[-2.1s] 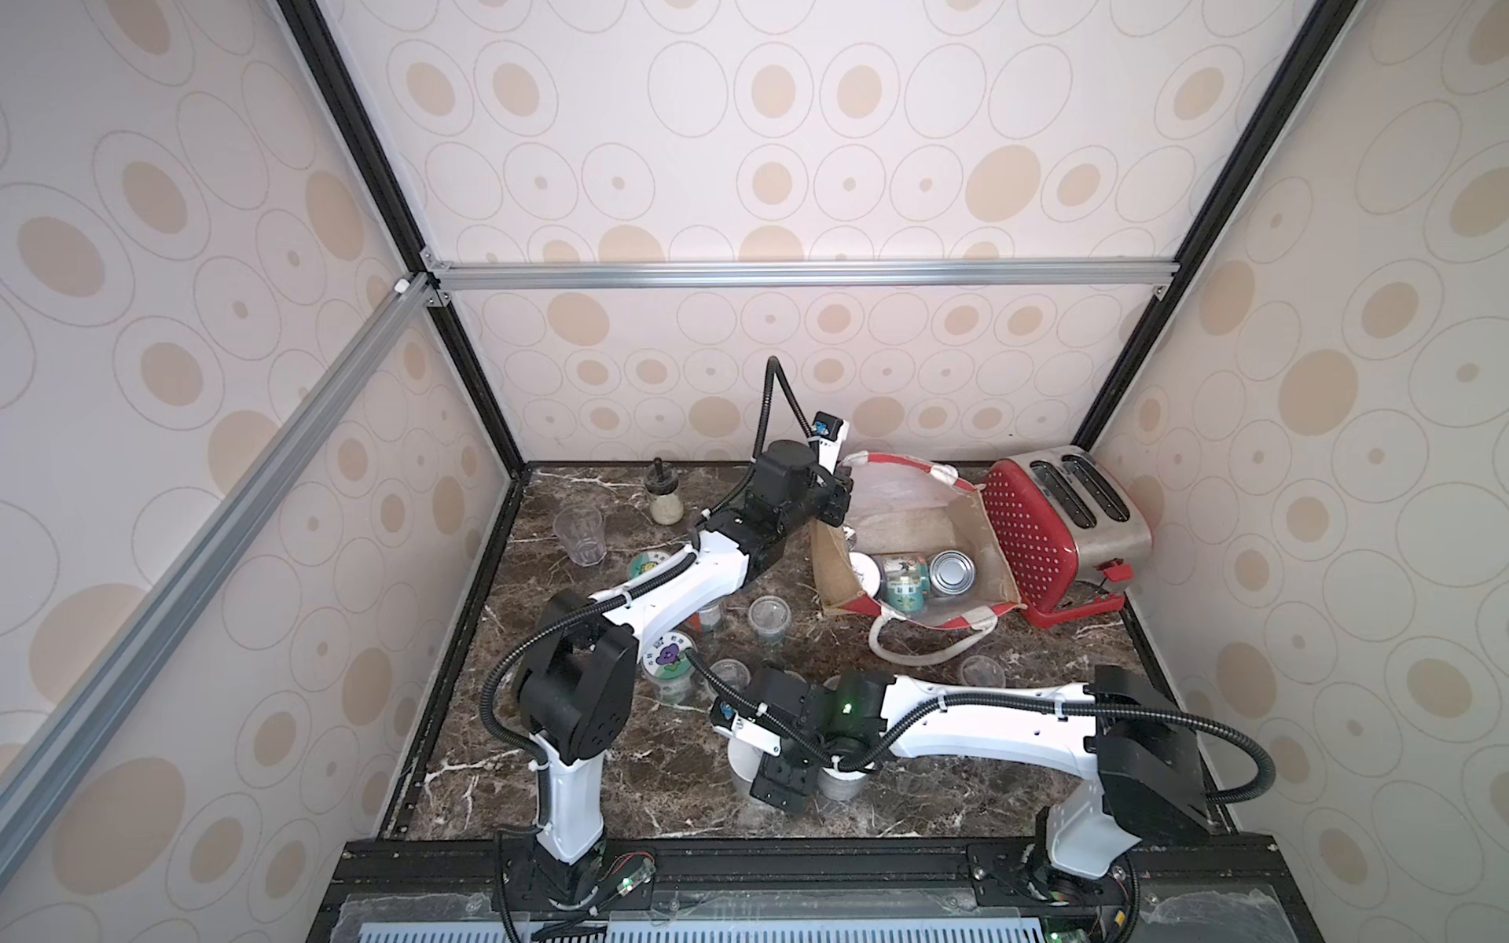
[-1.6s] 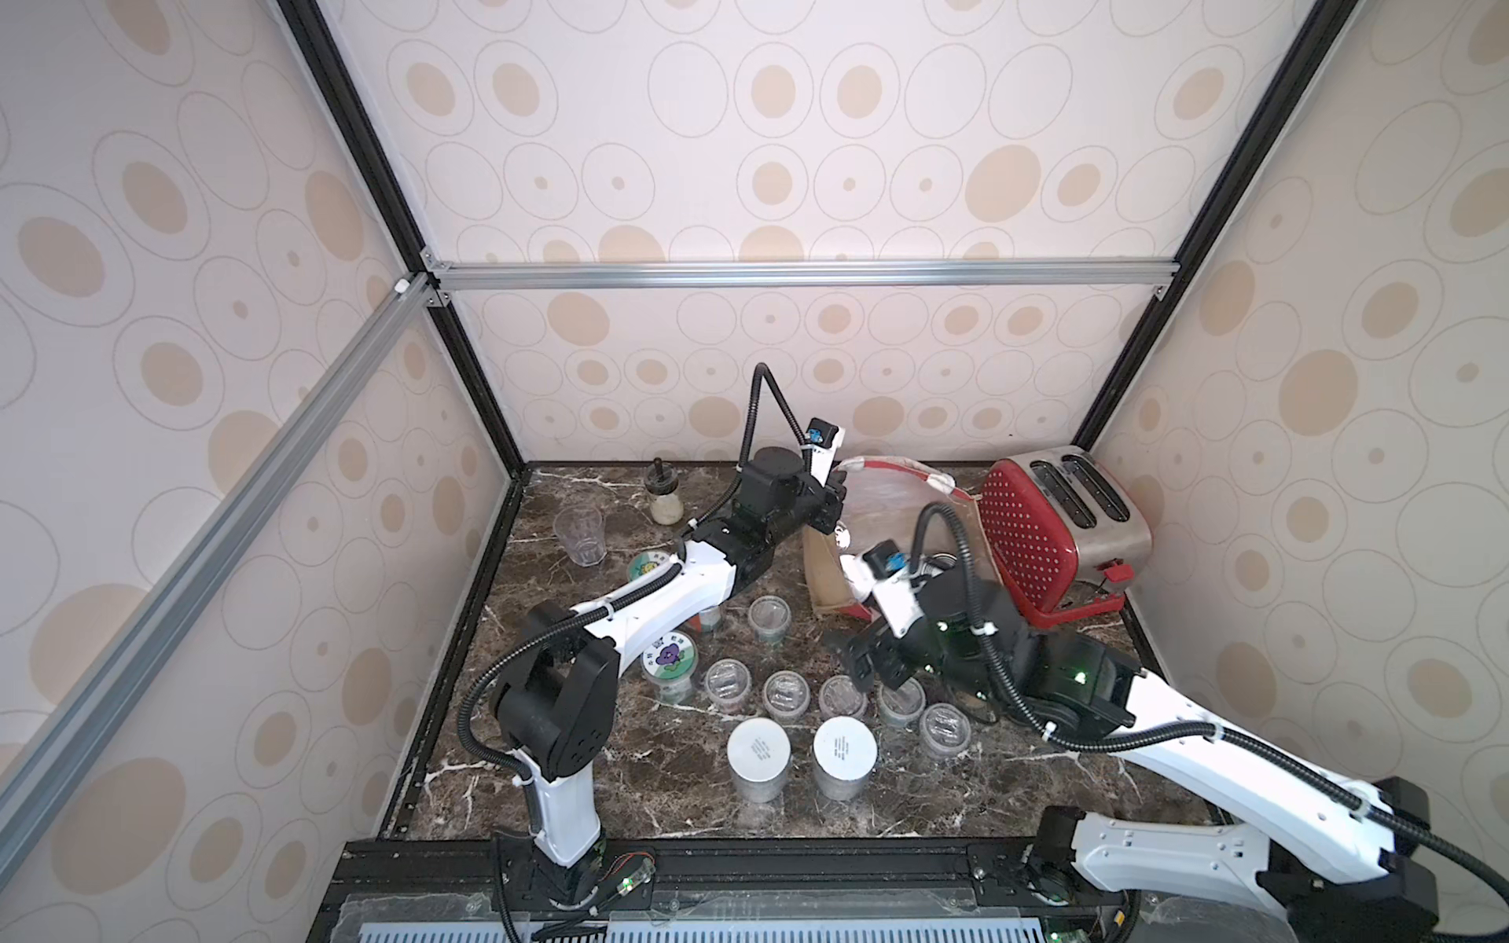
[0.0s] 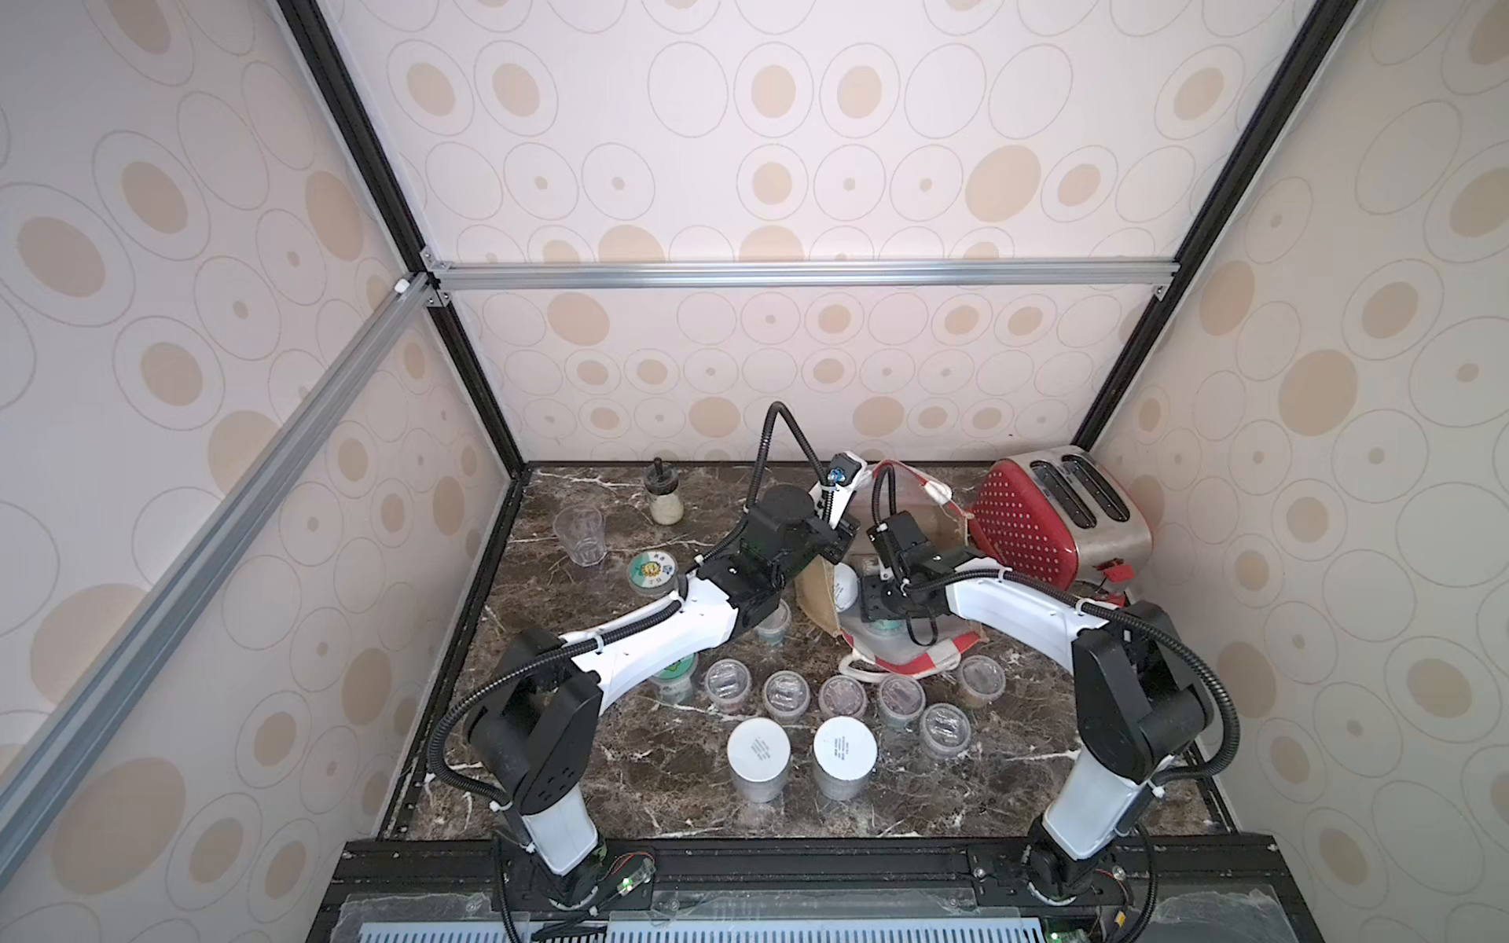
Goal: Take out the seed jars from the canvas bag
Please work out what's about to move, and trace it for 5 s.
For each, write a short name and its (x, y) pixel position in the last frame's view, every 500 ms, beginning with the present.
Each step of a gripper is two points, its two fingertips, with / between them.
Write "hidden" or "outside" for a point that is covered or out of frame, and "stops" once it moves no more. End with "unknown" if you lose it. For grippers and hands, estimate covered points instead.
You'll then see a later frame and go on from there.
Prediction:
red and tan canvas bag: (896, 573) (889, 554) (877, 519) stops
small seed jar with teal label: (879, 594) (879, 568) (917, 535) (906, 509) (875, 500) (849, 497) (842, 502) (839, 505) (839, 505) (804, 514) (674, 566)
large white-lidded jar with green label: (837, 589) (835, 575) (832, 552) hidden hidden hidden hidden hidden hidden hidden hidden
robot's left gripper: (852, 491)/(856, 494) (841, 467)/(845, 469) (814, 453)/(840, 455) (787, 441)/(841, 443) (794, 483)/(843, 501) (815, 497)/(867, 519) (821, 500)/(864, 518) (827, 497)/(865, 515) (833, 503)/(864, 518) (780, 522)/(817, 528) (653, 581)/(692, 567)
robot's right gripper: (863, 604)/(900, 601) (879, 557)/(915, 558) (904, 512)/(934, 524) (899, 483)/(915, 503) (868, 470)/(872, 497) (844, 470)/(844, 498) (839, 478)/(836, 506) (837, 478)/(834, 506) (835, 478)/(833, 510) (870, 500)/(888, 536) (876, 524)/(906, 554)

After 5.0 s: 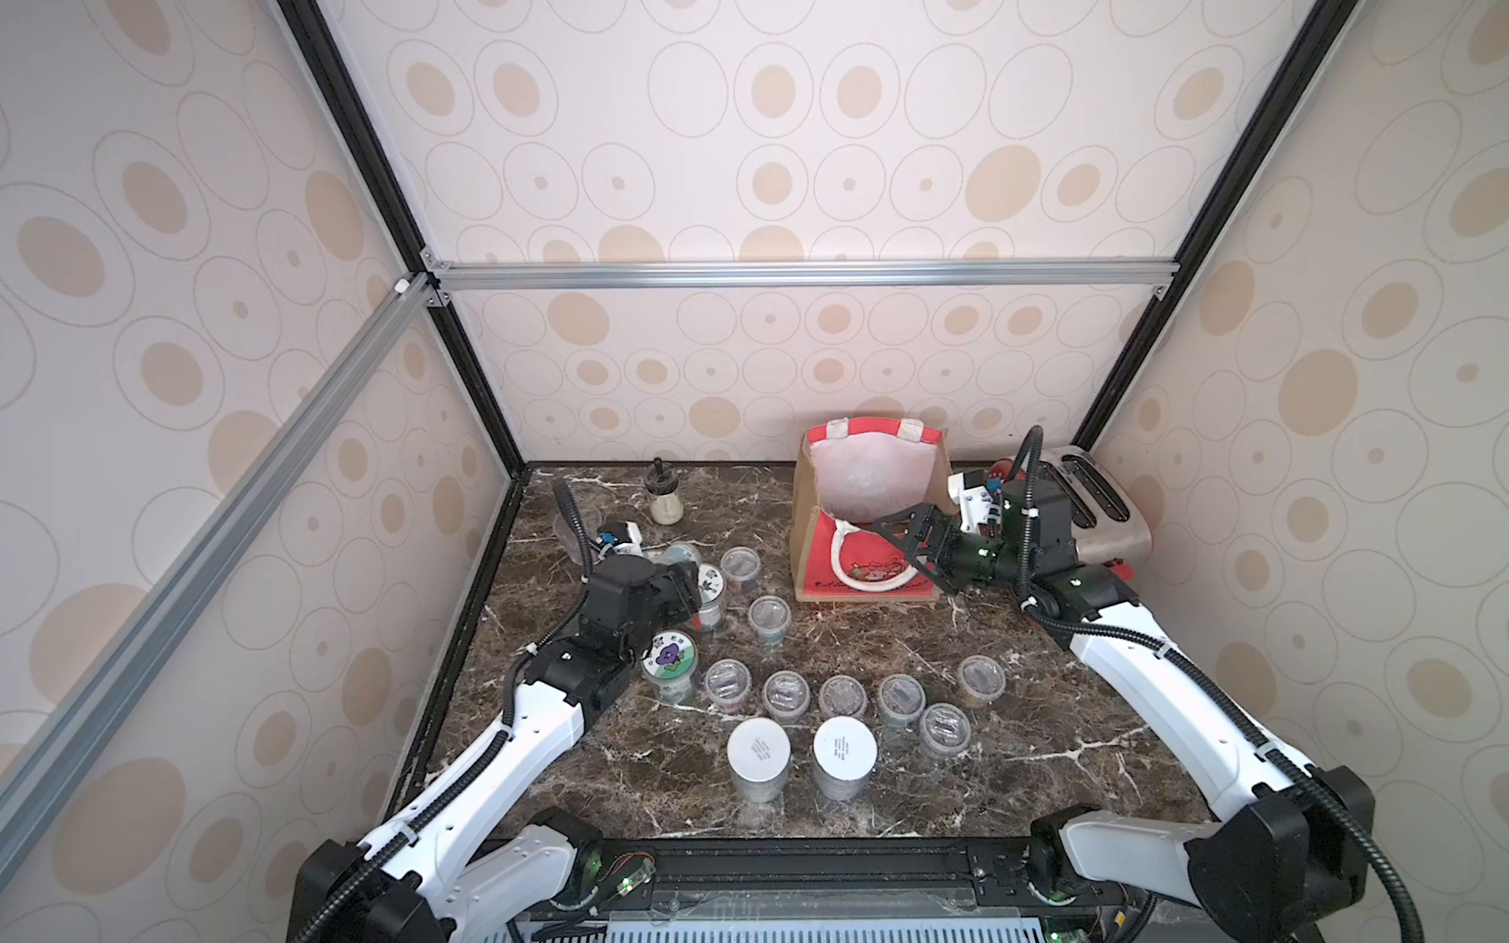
red and tan canvas bag: (870, 512) (870, 512) (870, 512) (871, 512) (872, 512) (874, 517) (881, 534) (889, 552) (891, 561) (896, 568) (899, 572)
small seed jar with teal label: (674, 566) (647, 597) (620, 628) (613, 641) (613, 641) hidden hidden hidden hidden hidden (613, 641)
robot's left gripper: (653, 581)/(692, 567) (589, 606)/(627, 583) (587, 637)/(623, 612) (578, 649)/(631, 614) (651, 501)/(712, 482) (793, 447)/(854, 450) (801, 458)/(861, 477) (807, 428)/(869, 457) (824, 472)/(875, 509) (868, 500)/(871, 503) (867, 511)/(870, 514)
robot's right gripper: (876, 524)/(906, 554) (876, 529)/(909, 556) (876, 526)/(910, 551) (872, 517)/(907, 542) (868, 493)/(888, 501) (878, 560)/(898, 564) (889, 602)/(909, 606) (895, 632)/(916, 636) (901, 643)/(921, 648) (900, 640)/(927, 646) (861, 603)/(904, 613)

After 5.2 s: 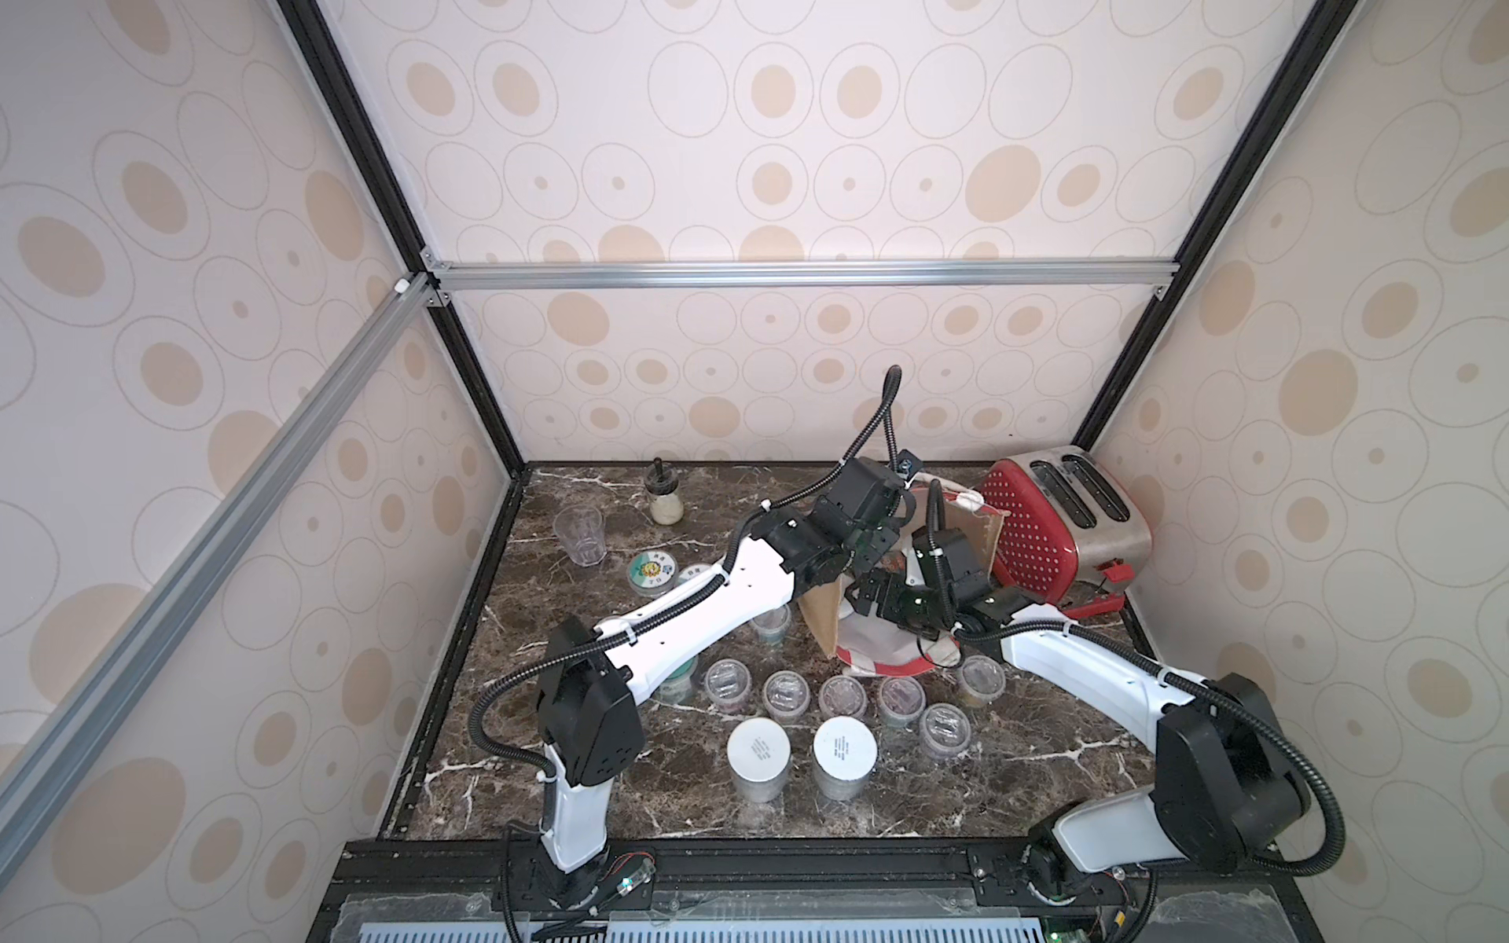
red and tan canvas bag: (901, 573) (901, 573) (901, 573) (901, 573) (898, 573) (899, 578) (909, 584) (920, 580) (903, 567) (889, 545) (882, 523)
large white-lidded jar with green label: hidden (849, 589) (849, 593) (849, 594) (849, 594) hidden hidden (882, 582) (877, 541) (837, 559) (743, 660)
small seed jar with teal label: (901, 703) (901, 703) (901, 703) (901, 703) (901, 703) (901, 703) (901, 705) (901, 750) stops
robot's left gripper: (867, 512)/(870, 515) (867, 514)/(871, 516) (866, 514)/(869, 517) (865, 513)/(868, 516) (861, 511)/(865, 514) (862, 514)/(865, 517) (863, 504)/(866, 507) (857, 485)/(861, 487) (837, 485)/(840, 487) (796, 458)/(825, 466) (727, 417)/(793, 427)
robot's right gripper: (848, 592)/(895, 612) (838, 577)/(876, 614) (829, 565)/(863, 604) (826, 557)/(857, 597) (819, 568)/(851, 608) (807, 576)/(840, 614) (831, 584)/(868, 615) (857, 565)/(904, 589) (856, 542)/(907, 558) (841, 570)/(890, 568) (737, 700)/(779, 664)

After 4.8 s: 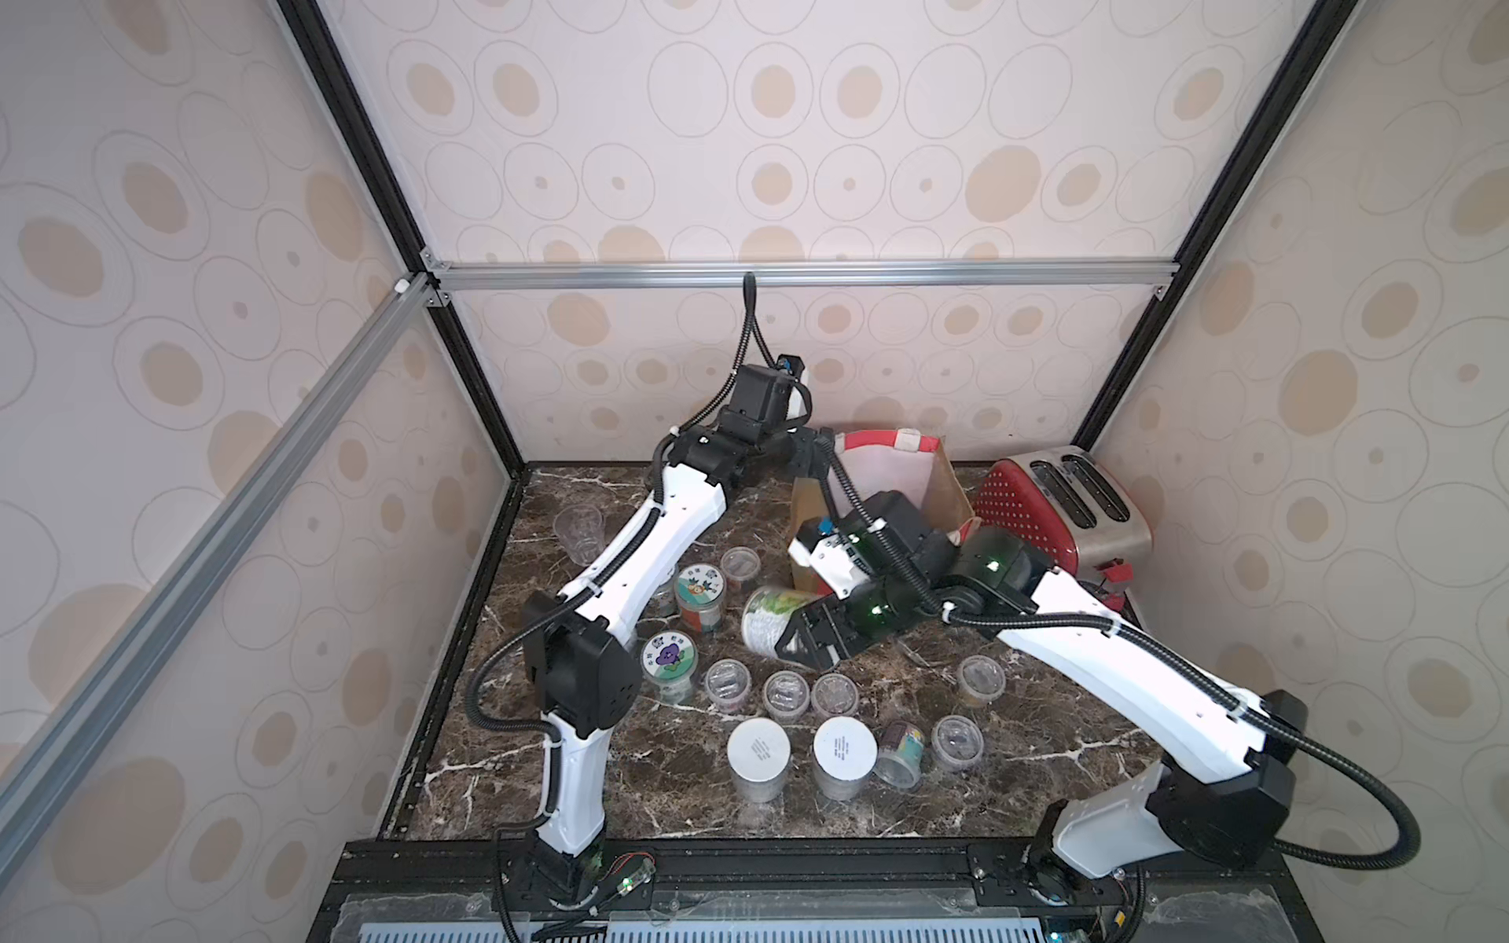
large white-lidded jar with green label: (780, 622) (686, 717) (687, 749) stops
small seed jar with teal label: (901, 754) (901, 754) (901, 754) (901, 754) (901, 754) (901, 753) (901, 752) (900, 740) (899, 725) (892, 707) (891, 688)
small clear-lidded seed jar: (955, 745) (955, 745) hidden hidden (955, 745) hidden hidden hidden (990, 731) stops
robot's left gripper: (770, 432)/(828, 444) (633, 435)/(706, 435) (581, 461)/(659, 453) (585, 464)/(661, 456) (642, 489)/(711, 487) (692, 509)/(758, 514) stops
robot's right gripper: (782, 650)/(826, 626) (693, 741)/(735, 697) (681, 780)/(718, 730) (687, 773)/(732, 715) (840, 717)/(893, 687) (899, 779)/(950, 759) (894, 759)/(946, 752) (901, 741)/(960, 740) (894, 735)/(954, 728) (879, 718)/(928, 707) (880, 703)/(919, 698)

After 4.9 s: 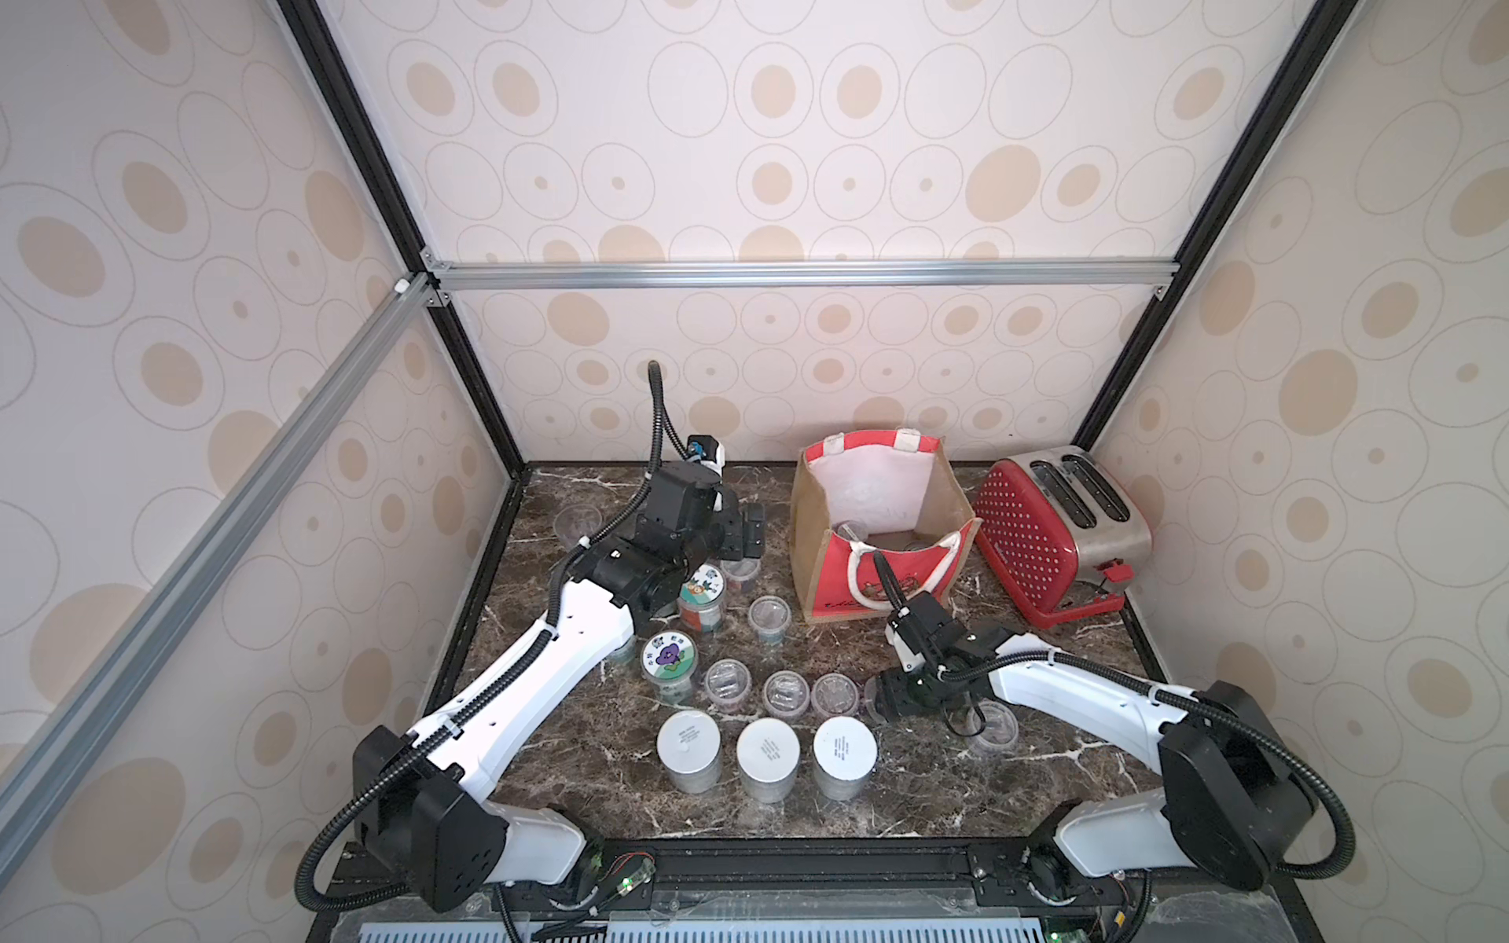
red and tan canvas bag: (882, 523) (882, 523) (882, 523) (882, 523) (882, 523) (882, 523) (882, 523) (882, 523) (882, 528) (890, 550) (902, 578)
small seed jar with teal label: (887, 698) (910, 651) (946, 639) (983, 627) (1005, 621) (1012, 626) (1021, 632) (1021, 632) (1021, 632) hidden hidden
robot's left gripper: (699, 509)/(764, 514) (701, 502)/(766, 508) (700, 501)/(766, 507) (725, 516)/(787, 524) (730, 514)/(792, 522) (736, 517)/(798, 526) (741, 475)/(806, 487) (799, 403)/(852, 431) (807, 425)/(855, 458) (829, 404)/(882, 446) (859, 464)/(904, 516)
robot's right gripper: (879, 707)/(919, 701) (900, 655)/(936, 664) (998, 611)/(1022, 641) (1000, 617)/(1013, 652) (996, 611)/(1005, 645) (1001, 614)/(1009, 657) (1010, 637)/(1026, 692) (987, 553)/(1024, 587) (883, 533)/(905, 540) (893, 619)/(914, 623) (903, 651)/(925, 656)

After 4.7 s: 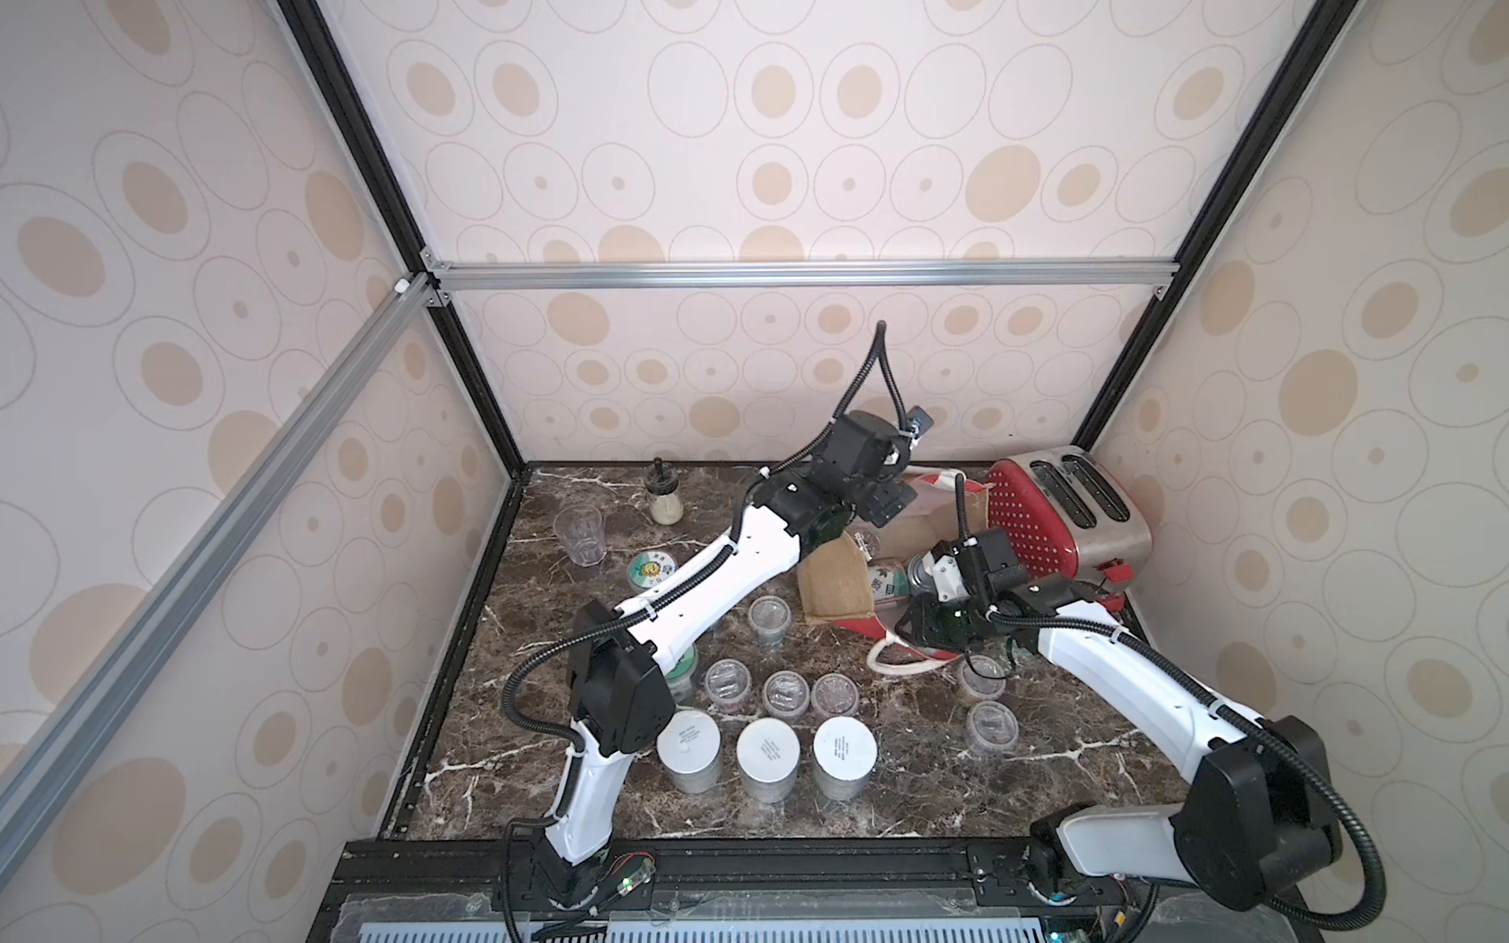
red and tan canvas bag: (896, 563) (906, 587) (912, 601) (915, 602) (915, 604) (913, 610) (912, 616) (914, 616) (912, 608) (918, 608) (924, 592)
seed jar with colourful label: (887, 580) (888, 588) (891, 594) (895, 597) (900, 601) (898, 604) hidden hidden (894, 613) (900, 616) (916, 612)
robot's left gripper: (851, 434)/(897, 482) (858, 460)/(907, 515) (874, 494)/(915, 553) (878, 493)/(918, 555) (893, 524)/(900, 538) (900, 540)/(903, 544) (900, 542)/(903, 547) (897, 539)/(899, 543) (890, 532)/(893, 536) (893, 520)/(896, 524) (904, 493)/(907, 497)
robot's right gripper: (897, 630)/(918, 635) (905, 656)/(927, 661) (907, 661)/(929, 667) (907, 666)/(929, 672) (907, 665)/(929, 671) (902, 642)/(931, 650) (881, 600)/(925, 607) (857, 572)/(904, 577) (850, 561)/(889, 565) (858, 565)/(887, 568) (890, 564)/(921, 567)

